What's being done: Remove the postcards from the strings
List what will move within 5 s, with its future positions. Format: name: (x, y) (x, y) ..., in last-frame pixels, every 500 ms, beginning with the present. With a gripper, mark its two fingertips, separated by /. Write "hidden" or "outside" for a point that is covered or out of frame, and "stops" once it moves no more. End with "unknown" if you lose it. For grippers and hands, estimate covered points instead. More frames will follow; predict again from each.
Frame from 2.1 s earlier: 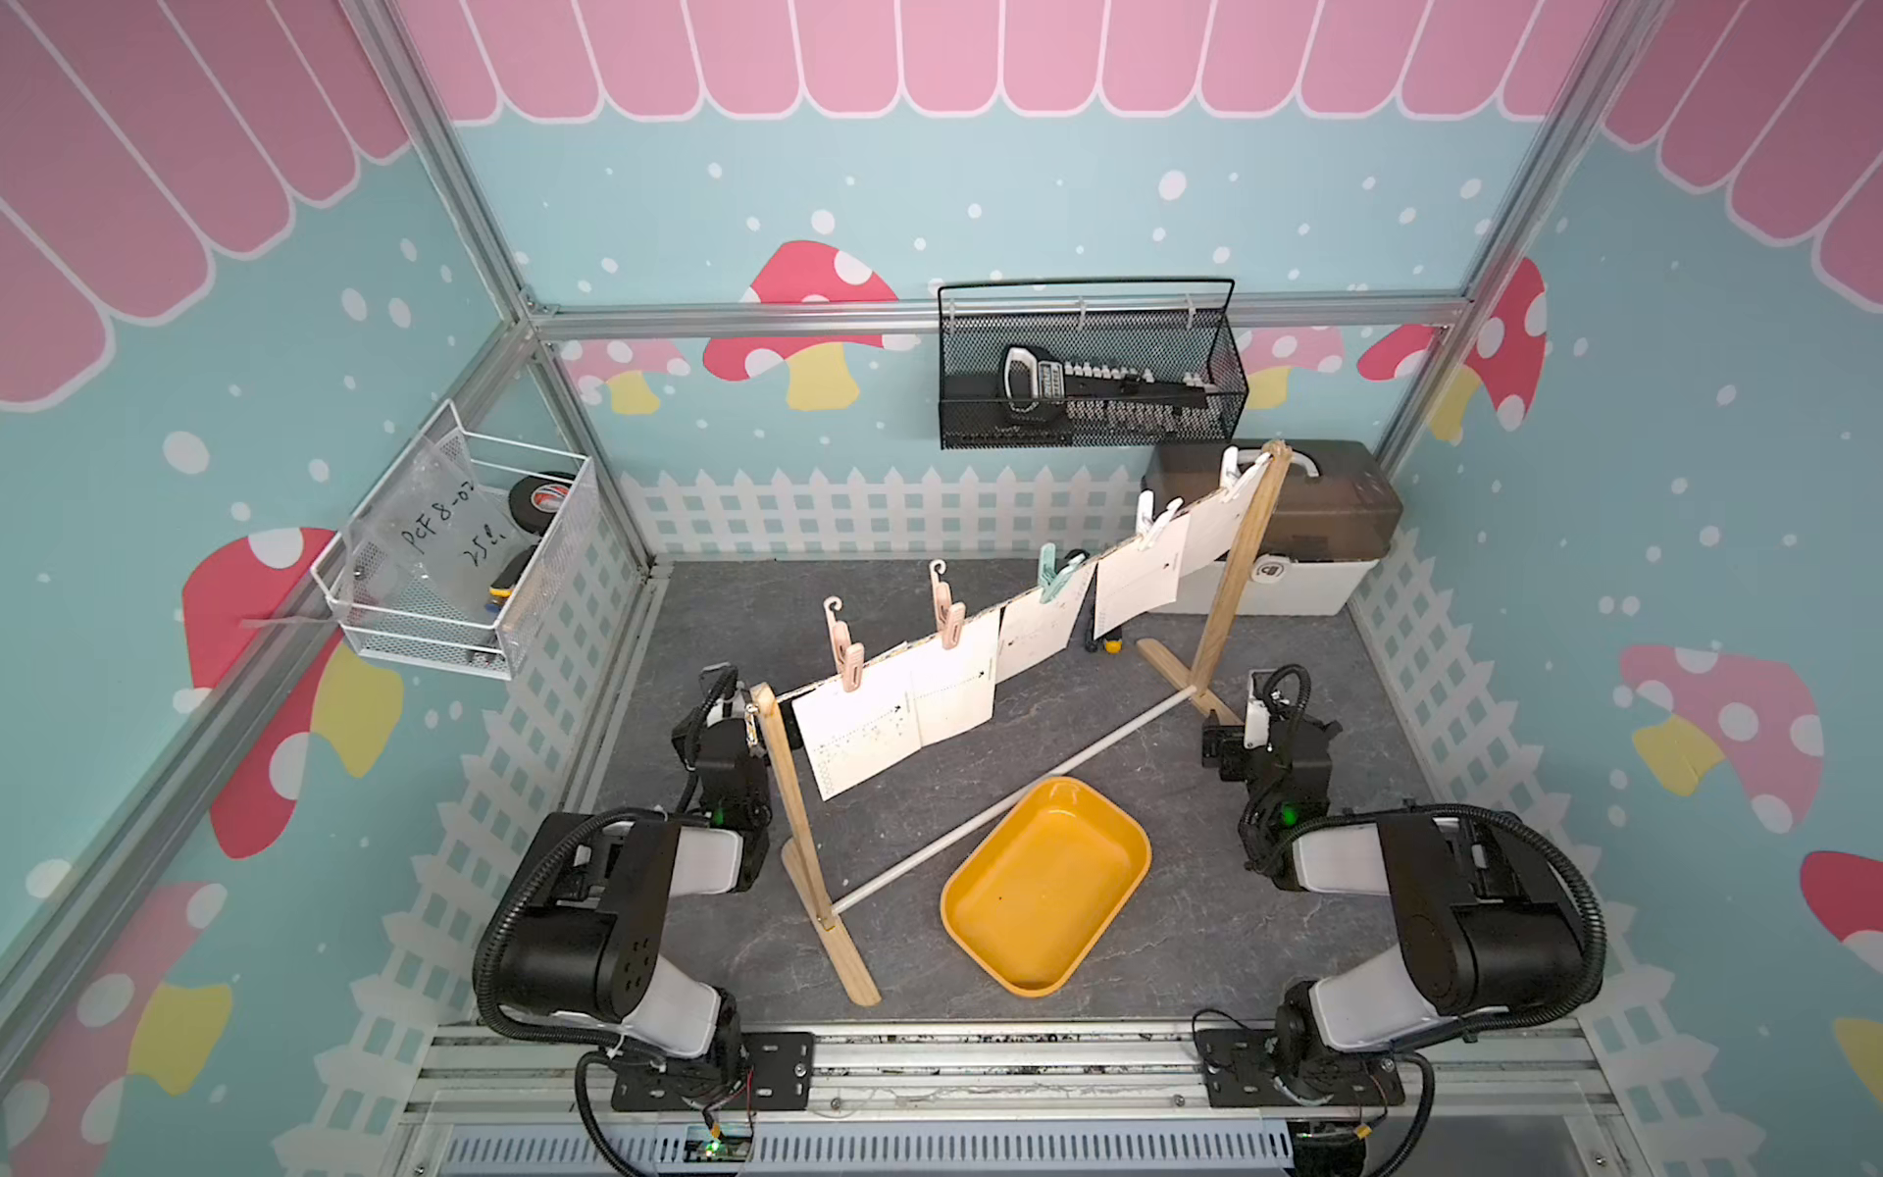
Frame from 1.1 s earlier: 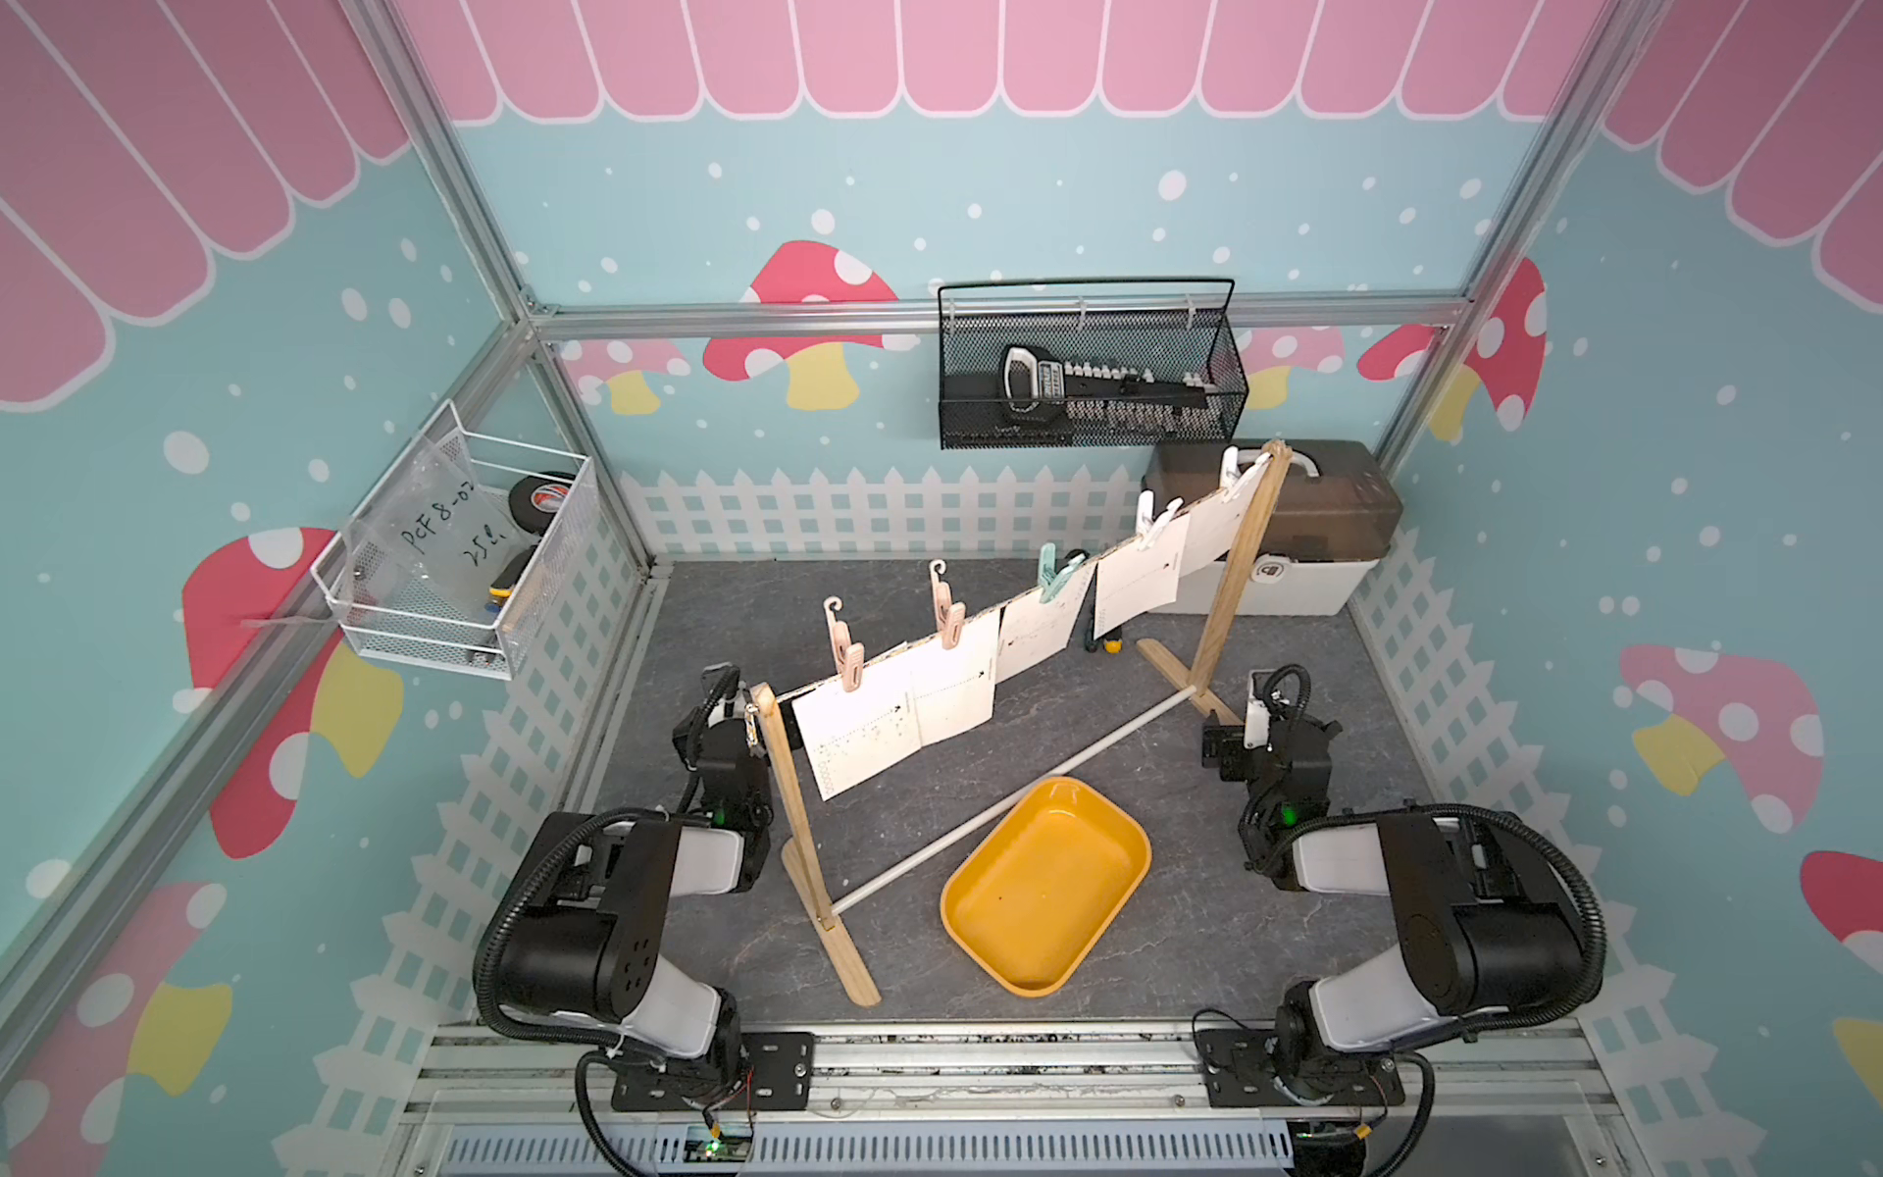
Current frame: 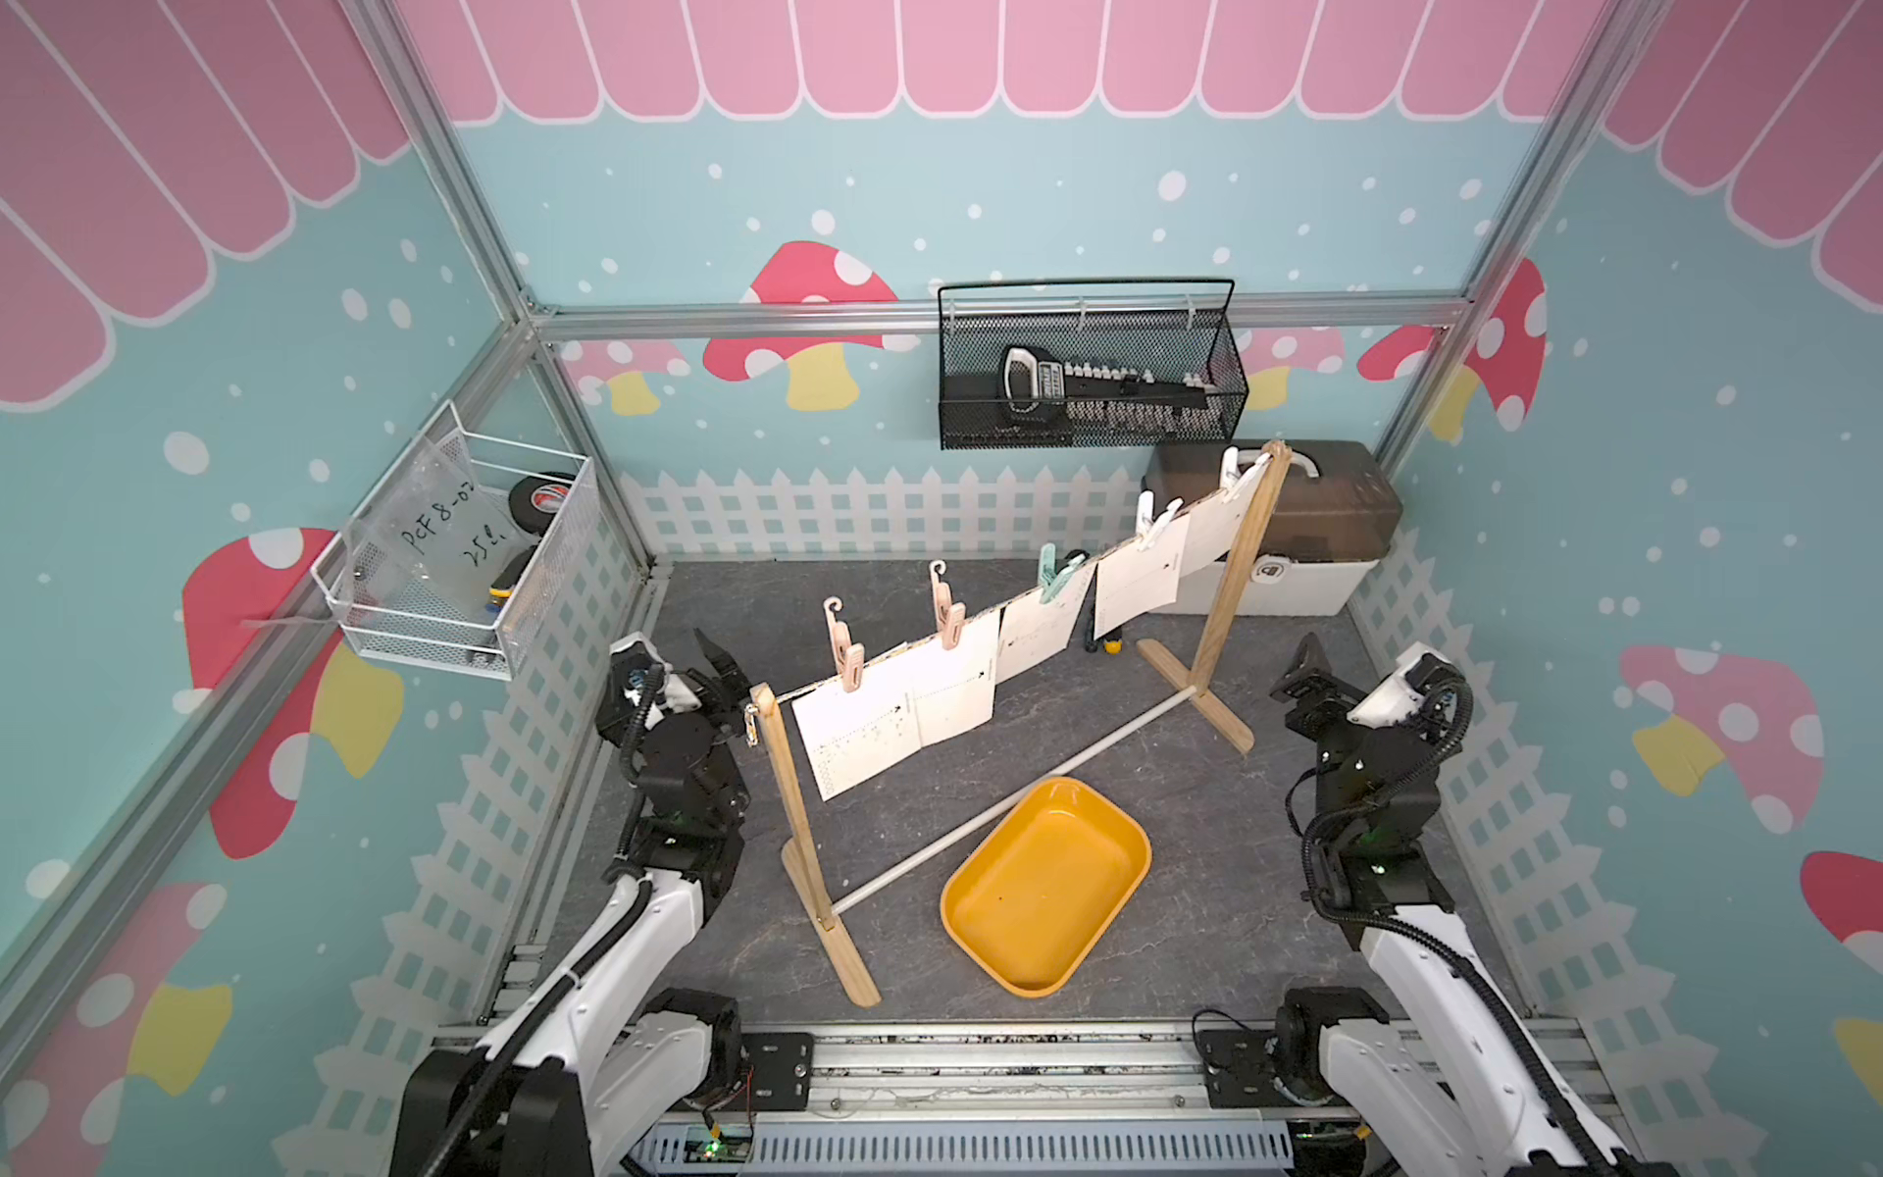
robot's left gripper: (618, 673)/(700, 632) (557, 622)/(670, 603) (625, 506)/(752, 572) (887, 392)/(975, 507) (1146, 582)/(1174, 729) (1154, 668)/(1193, 766) (1108, 586)/(1170, 650) (1085, 590)/(1144, 635) (1079, 583)/(1131, 623) (1090, 578)/(1128, 611) (1100, 574)/(1115, 590)
robot's right gripper: (1309, 636)/(1380, 674) (1314, 541)/(1388, 566) (1254, 515)/(1313, 511) (1326, 471)/(1351, 516) (1282, 443)/(1289, 502) (1289, 429)/(1282, 495) (1211, 452)/(1214, 515) (1177, 473)/(1190, 536) (1166, 482)/(1182, 544) stops

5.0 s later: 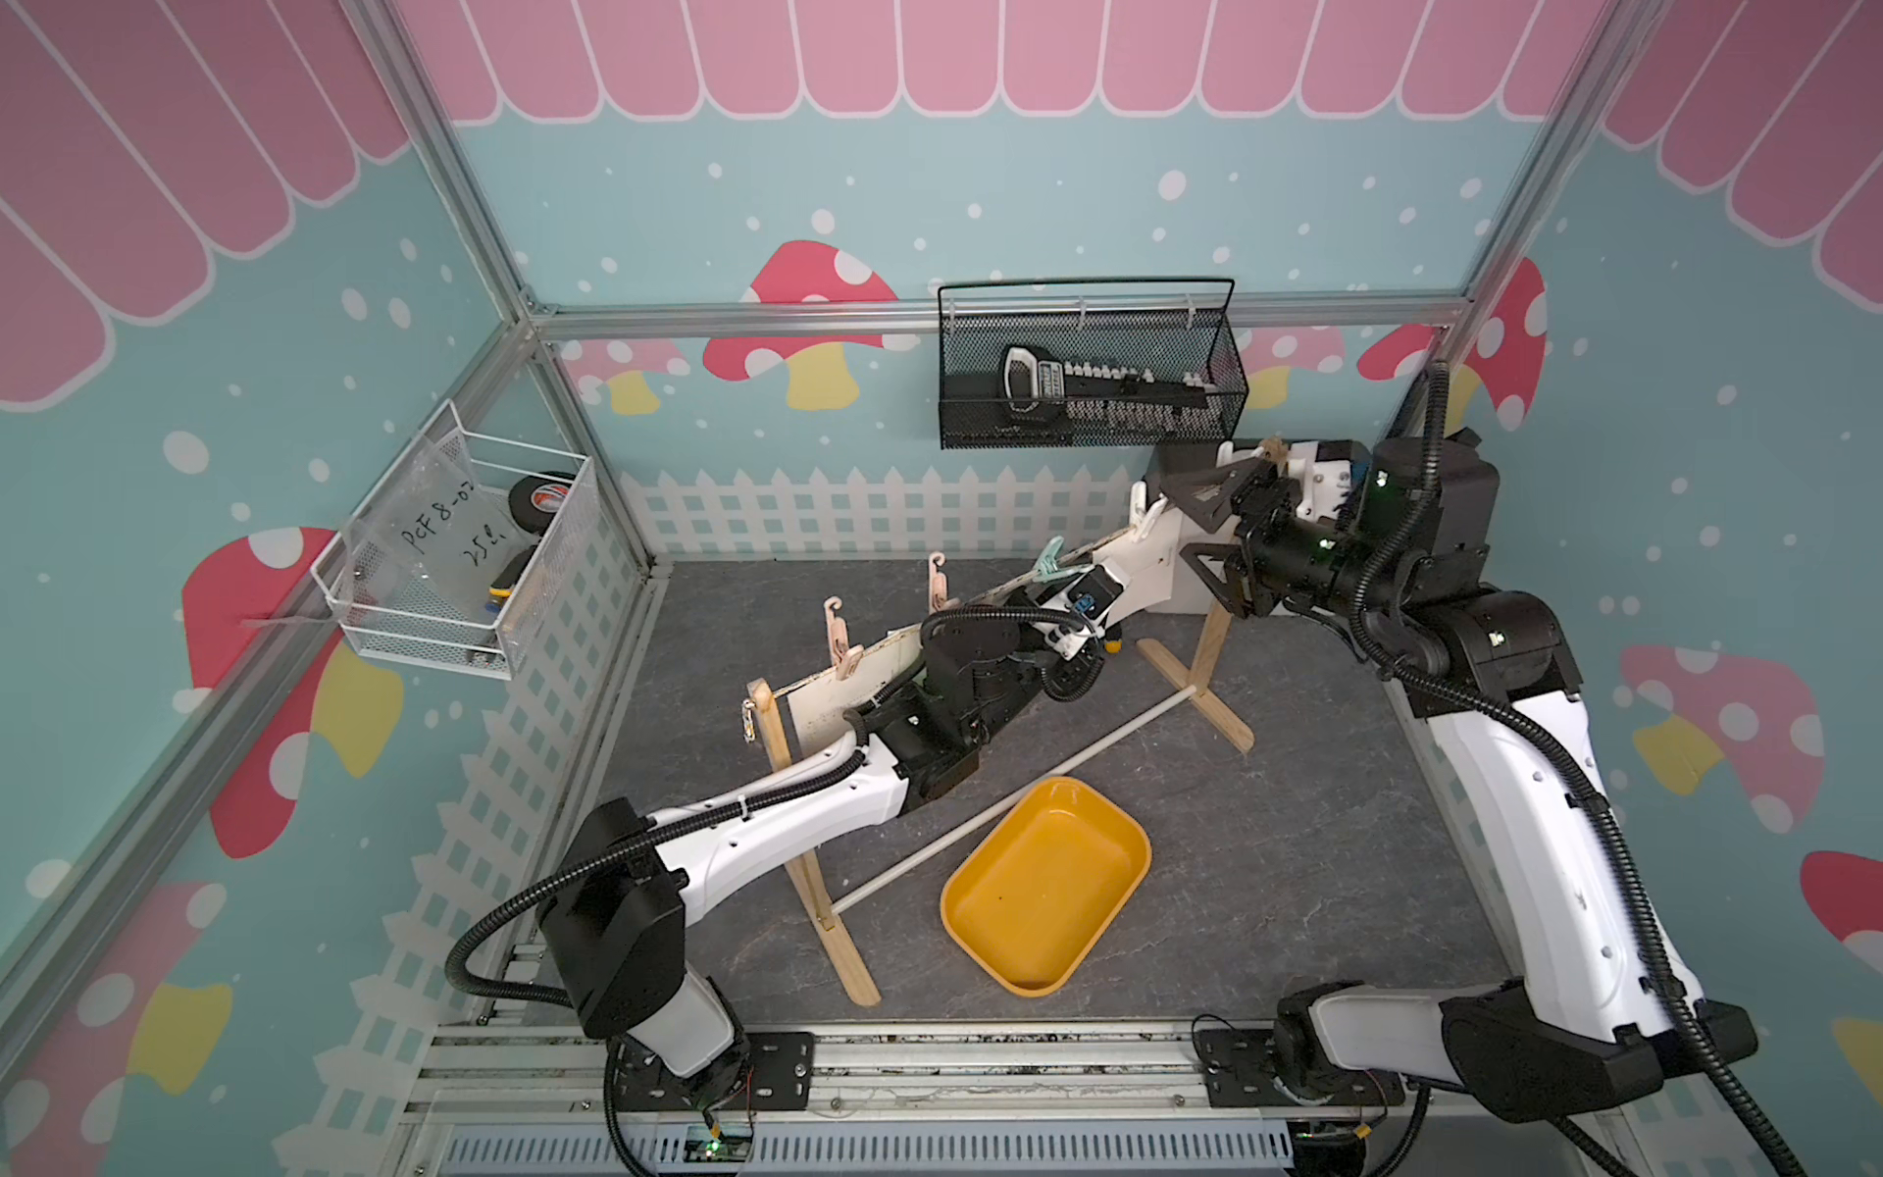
white postcard: (1133, 562) (1109, 553) (1103, 552) (1095, 550) (1093, 554) (1105, 576) (1127, 634) (1118, 724) (1065, 773) (1045, 805) (1033, 844)
white clothespin: (1144, 509) (1150, 524) (1151, 527) (1144, 527) (1143, 526) (1162, 531) (1199, 559) (1223, 621) (1161, 707) (1112, 787) (1085, 842)
robot's left gripper: (1100, 574)/(1115, 590) (1101, 569)/(1105, 573) (1096, 562)/(1100, 566) (1089, 555)/(1094, 559) (1087, 559)/(1091, 563) (1088, 578)/(1091, 581) (1111, 632)/(1114, 636) (1082, 743)/(1084, 747) (1030, 789)/(1032, 794) stops
robot's right gripper: (1165, 484)/(1182, 546) (1155, 491)/(1174, 553) (1143, 495)/(1160, 544) (1148, 510)/(1158, 534) (1150, 519)/(1157, 535) (1180, 525)/(1186, 538) (1213, 560)/(1221, 569) (1244, 613)/(1256, 617) (1142, 730)/(1151, 732) (1095, 799)/(1107, 802) (1083, 801)/(1112, 809)

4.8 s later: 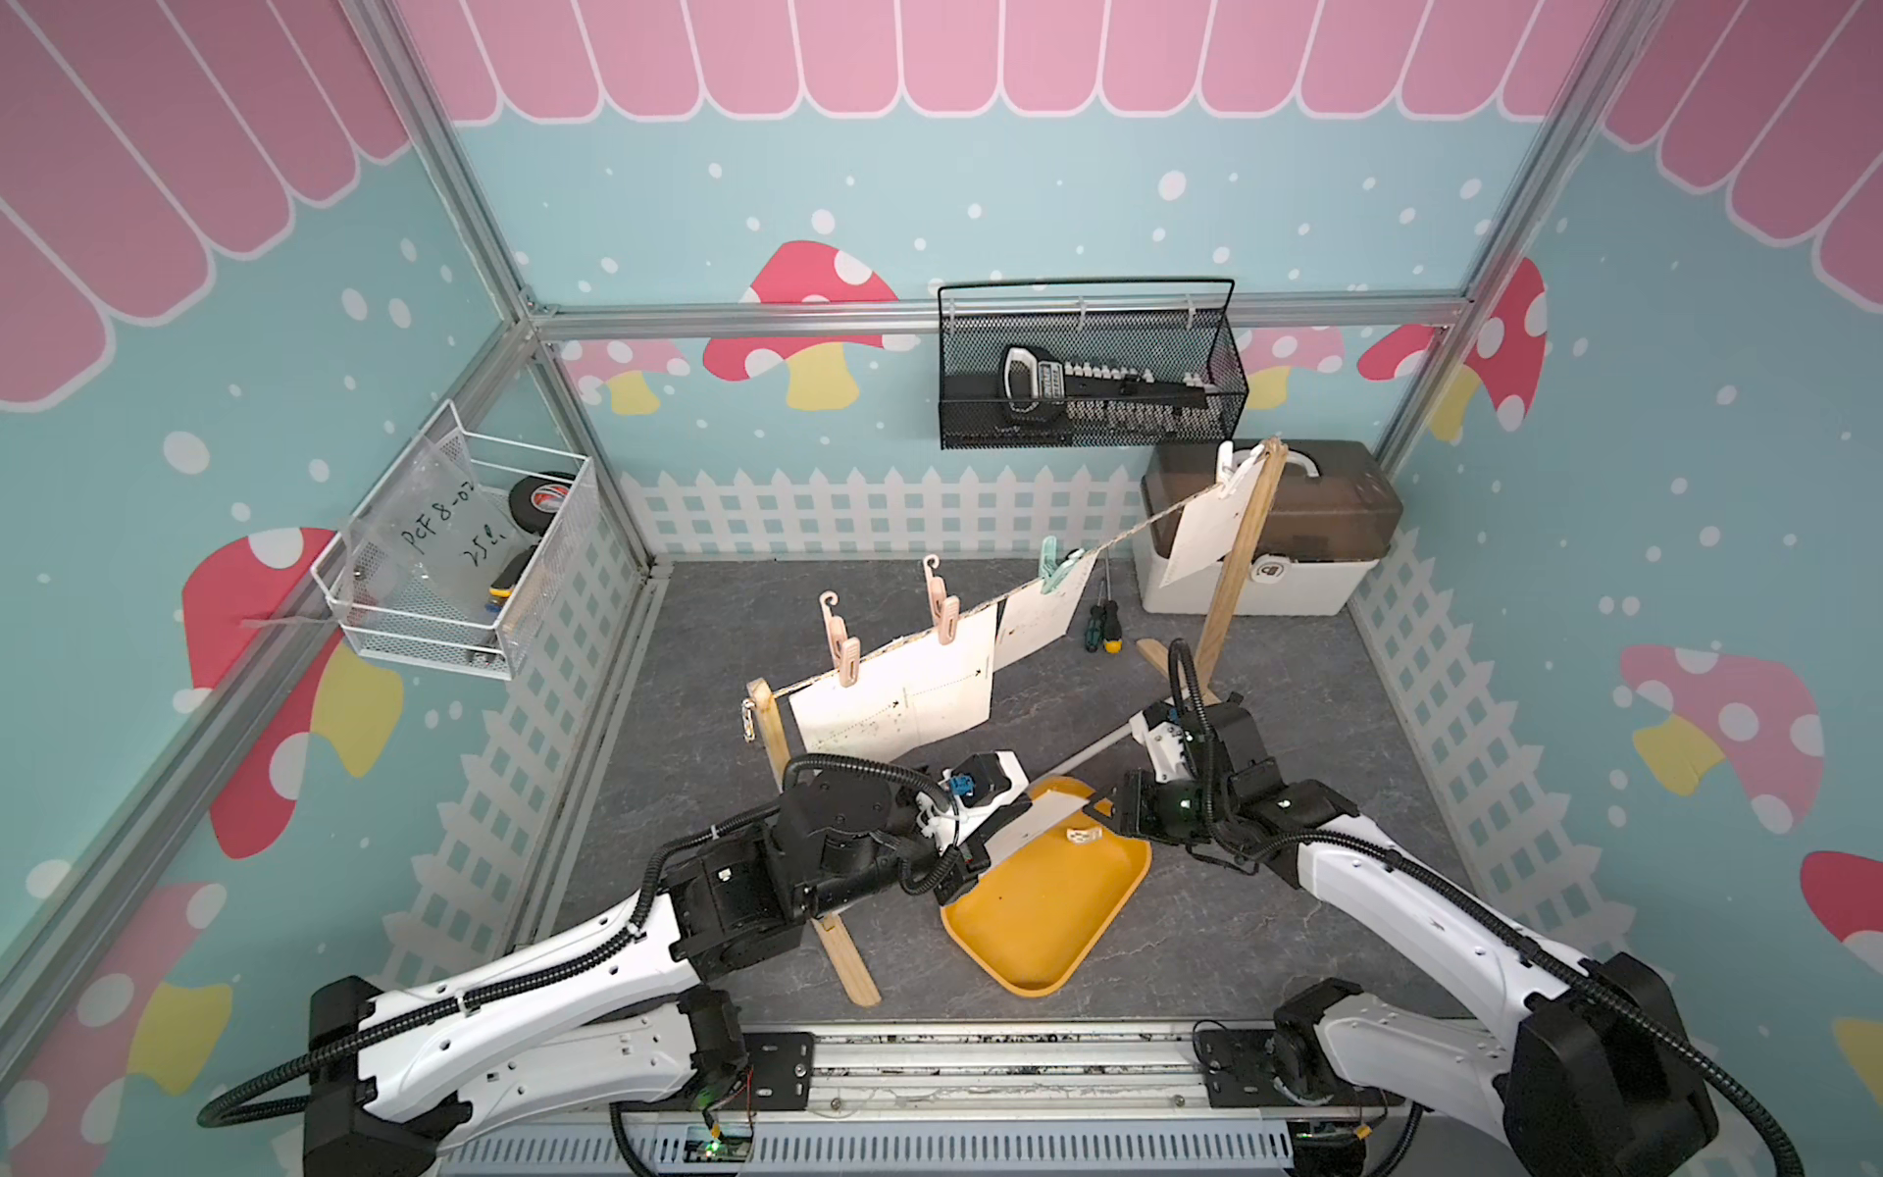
white postcard: (1033, 824) (1034, 873) (1036, 912) (1037, 912) (1038, 912) (1041, 914) (1041, 915) (1041, 917) (1041, 918) (1041, 918) (1033, 942)
white clothespin: (1083, 836) (1088, 852) (1092, 865) (1093, 866) (1094, 868) (1097, 868) (1100, 866) (1105, 870) (1106, 871) (1106, 871) (1101, 892)
robot's left gripper: (1027, 800)/(1030, 807) (1029, 789)/(1042, 815) (989, 795)/(1029, 856) (948, 863)/(998, 901) (925, 935)/(982, 944) (956, 947)/(1000, 950) stops
robot's right gripper: (1084, 806)/(1108, 812) (1088, 770)/(1125, 778) (1068, 786)/(1109, 784) (1034, 837)/(1070, 817) (1019, 852)/(1050, 822) (1015, 864)/(1045, 833) (1019, 873)/(1043, 849) (1028, 863)/(1041, 850) (1025, 867)/(1037, 854) (1029, 865)/(1038, 855) (1037, 878)/(1044, 870)

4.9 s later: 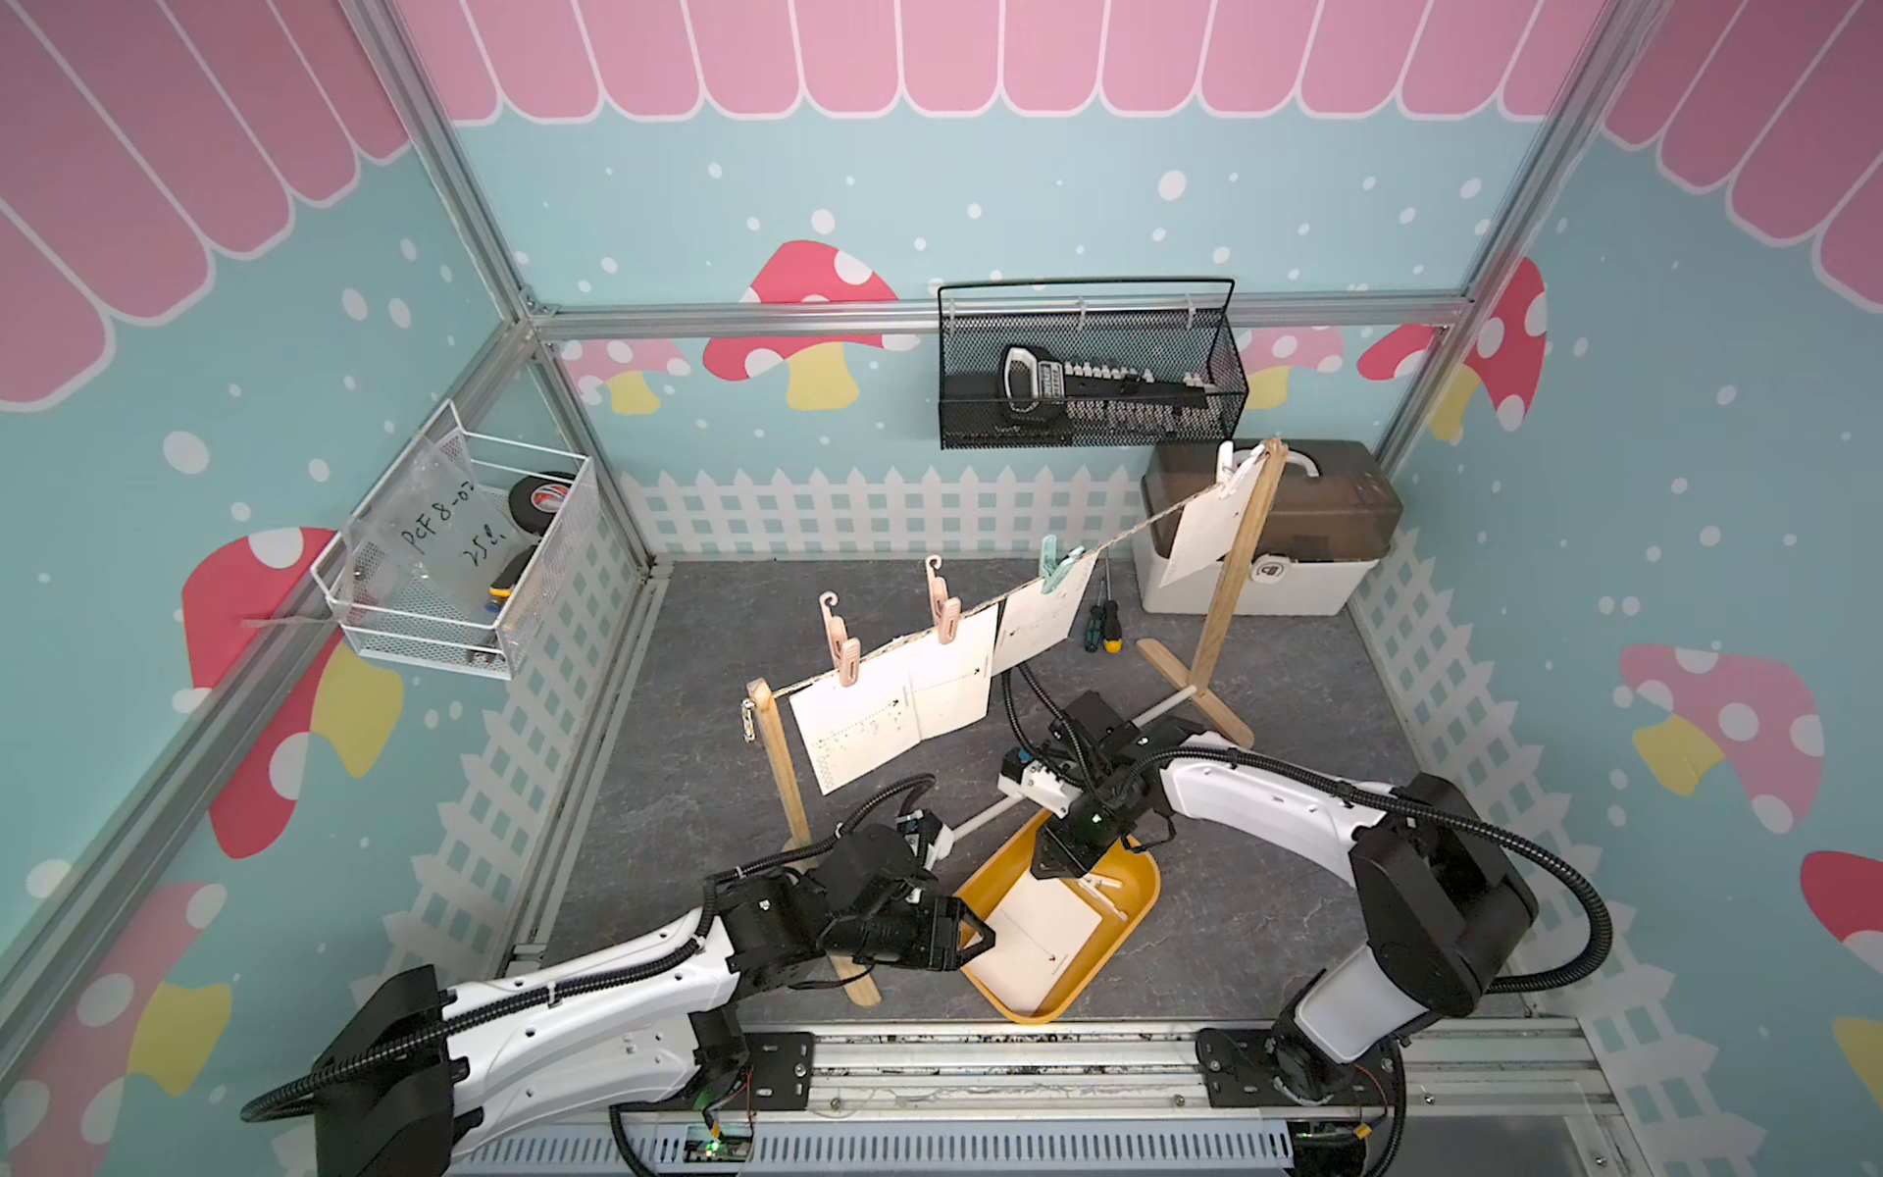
robot's left gripper: (959, 938)/(993, 940) (959, 938)/(993, 940) (958, 938)/(993, 940) (957, 937)/(993, 940) (931, 941)/(974, 941) (951, 977)/(991, 971) stops

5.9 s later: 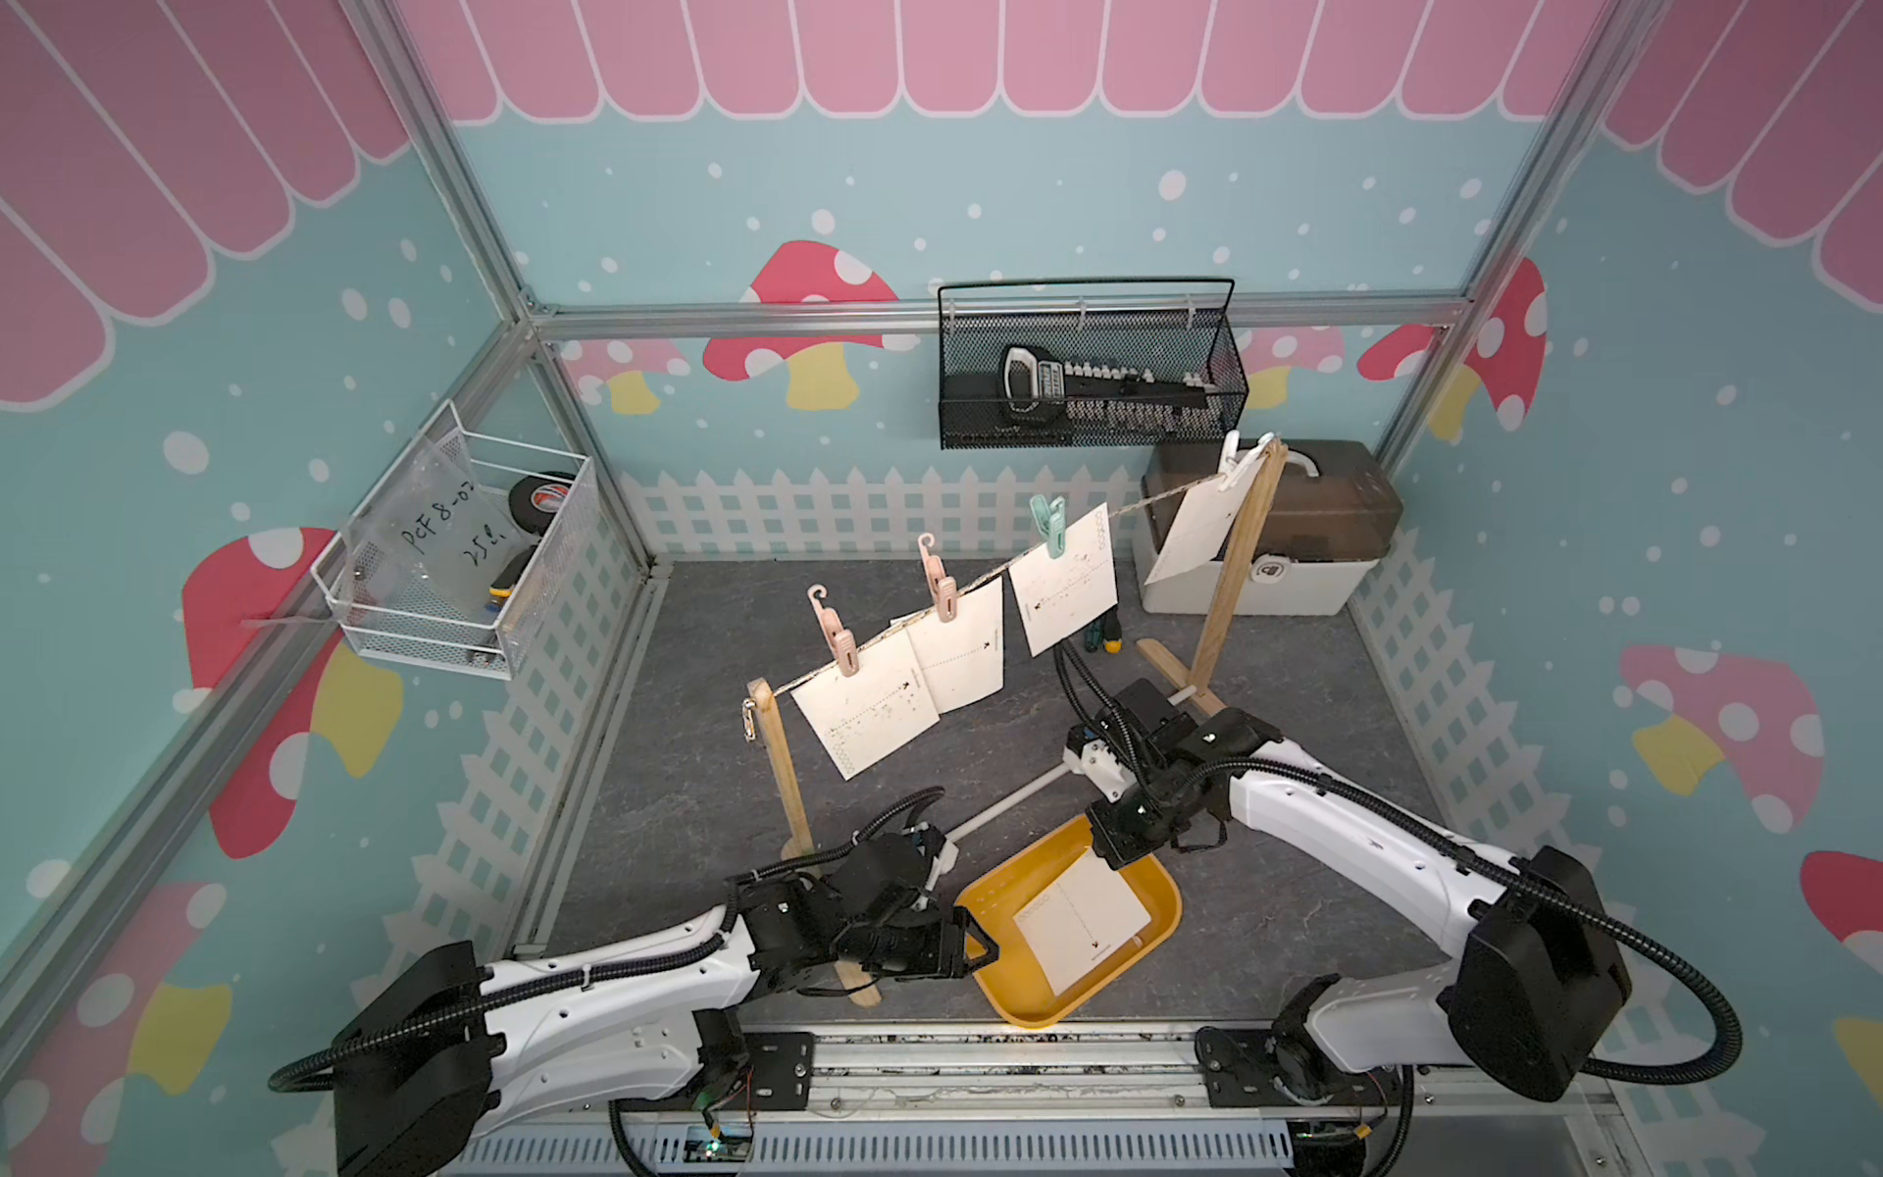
white postcard: (1080, 918) (1081, 915) (1082, 912) (1083, 909) (1083, 909) (1083, 909) (1090, 904) (1102, 898) (1112, 894) (1107, 895) (1085, 907)
yellow plastic tray: (1068, 918) (1069, 918) (1070, 918) (1071, 918) (1071, 918) (1071, 918) (1078, 911) (1090, 901) (1101, 894) stops
robot's left gripper: (962, 957)/(997, 954) (962, 954)/(997, 952) (962, 951)/(996, 948) (962, 951)/(996, 949) (953, 945)/(991, 945) (963, 934)/(1001, 936) (963, 932)/(1002, 935) (961, 934)/(1001, 938) (971, 926)/(1011, 932) (978, 921)/(1018, 928) (987, 920)/(1024, 929)
robot's right gripper: (1096, 851)/(1098, 850) (1133, 828)/(1135, 827) (1166, 805)/(1168, 805) (1164, 816)/(1174, 815) (1131, 849)/(1164, 849) (1095, 878)/(1138, 867) (1086, 885)/(1135, 871) (1089, 876)/(1141, 861) (1101, 864)/(1159, 848) (1091, 862)/(1147, 849) (1079, 866)/(1123, 856)

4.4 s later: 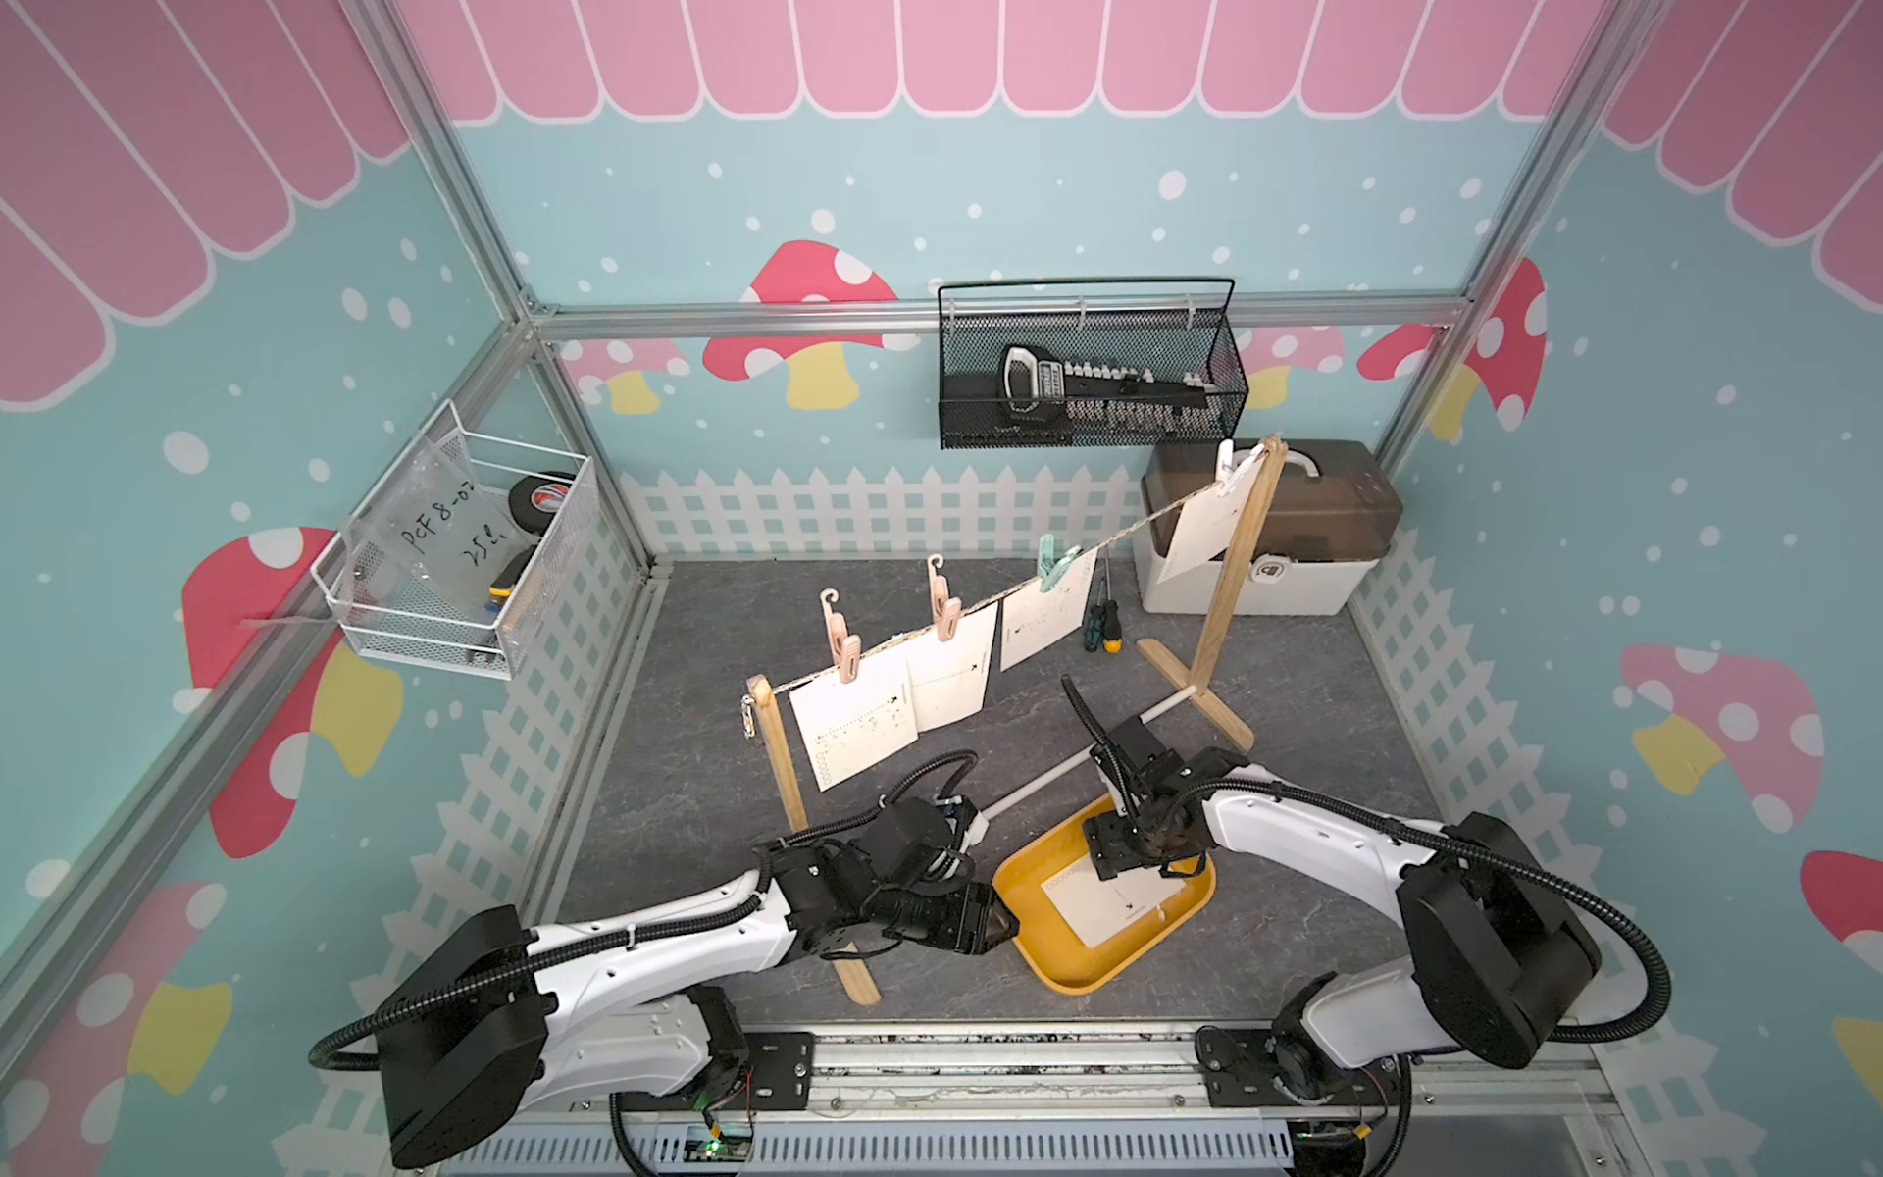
white postcard: (1112, 892) (1086, 906) (1081, 909) (1077, 914) (1073, 928) (1069, 944) (1067, 950) (1077, 916) (1087, 882) (1153, 815) (1218, 780)
white clothespin: hidden (1162, 895) (1160, 897) (1157, 897) (1157, 909) (1158, 924) (1160, 937) stops
yellow plastic tray: (1103, 892) (1103, 892) (1103, 892) (1103, 894) (1103, 908) (1103, 925) (1104, 937) (1107, 929) stops
robot's left gripper: (977, 922)/(1017, 929) (986, 920)/(1024, 929) (988, 922)/(1025, 930) (991, 923)/(1026, 930) (993, 925)/(1025, 932) (989, 929)/(1021, 936) (988, 929)/(1021, 937) (999, 919)/(1031, 927) (996, 916)/(1031, 925) (987, 893)/(1025, 905) (979, 869)/(1022, 890)
robot's right gripper: (1094, 860)/(1150, 846) (1082, 865)/(1128, 854) (1077, 872)/(1122, 860) (1061, 868)/(1107, 852) (1059, 876)/(1088, 867) (1059, 891)/(1080, 884) (1068, 905)/(1082, 900) (1064, 916)/(1070, 913) (1069, 884)/(1070, 883) (1158, 782)/(1159, 782) (1235, 749)/(1237, 749)

